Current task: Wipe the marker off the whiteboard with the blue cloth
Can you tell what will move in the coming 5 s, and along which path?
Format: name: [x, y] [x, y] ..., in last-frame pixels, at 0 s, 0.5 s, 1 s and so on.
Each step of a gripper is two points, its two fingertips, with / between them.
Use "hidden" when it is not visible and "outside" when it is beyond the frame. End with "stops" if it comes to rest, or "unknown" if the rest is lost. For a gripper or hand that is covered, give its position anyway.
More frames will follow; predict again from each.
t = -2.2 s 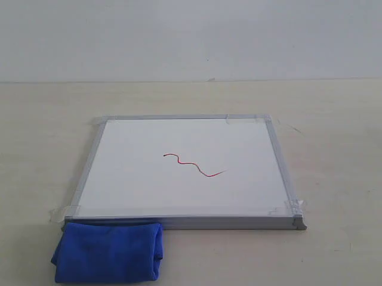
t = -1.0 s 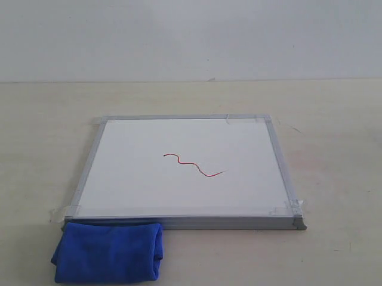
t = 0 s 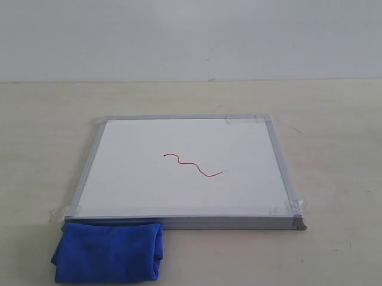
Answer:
blue cloth: [108, 253] [108, 253] [108, 253] [108, 253] [108, 253] [94, 239] [114, 154] [140, 125] [169, 146] [169, 157] [184, 157]
robot's right gripper: outside [304, 128]/[304, 128] [123, 198]/[128, 190] [94, 247]/[106, 206] [101, 279]/[111, 234] [102, 256]/[103, 251] [67, 133]/[69, 129] [149, 125]/[152, 123] [147, 156]/[150, 154] [184, 153]/[186, 152] [178, 158]/[180, 156]

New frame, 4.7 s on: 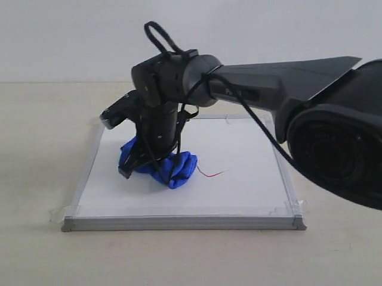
blue cloth: [159, 163] [201, 153] [221, 155] [200, 177] [229, 168] [215, 178] [246, 153] [287, 129] [304, 153] [312, 162] [311, 163]
robot's right gripper: [152, 169]/[154, 167] [192, 156]/[194, 155] [195, 164]/[197, 162] [191, 180]/[193, 178] [222, 169]/[224, 168] [215, 178]/[218, 176] [215, 174]/[218, 172] [292, 122]/[295, 122] [295, 153]/[299, 153] [308, 154]/[312, 154] [304, 155]/[316, 156]

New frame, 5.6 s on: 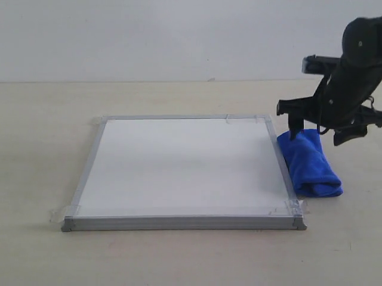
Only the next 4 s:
robot's right gripper: [291, 136]/[332, 142] [349, 115]/[349, 115] [344, 151]/[344, 151] [353, 146]/[353, 146] outside outside outside stops

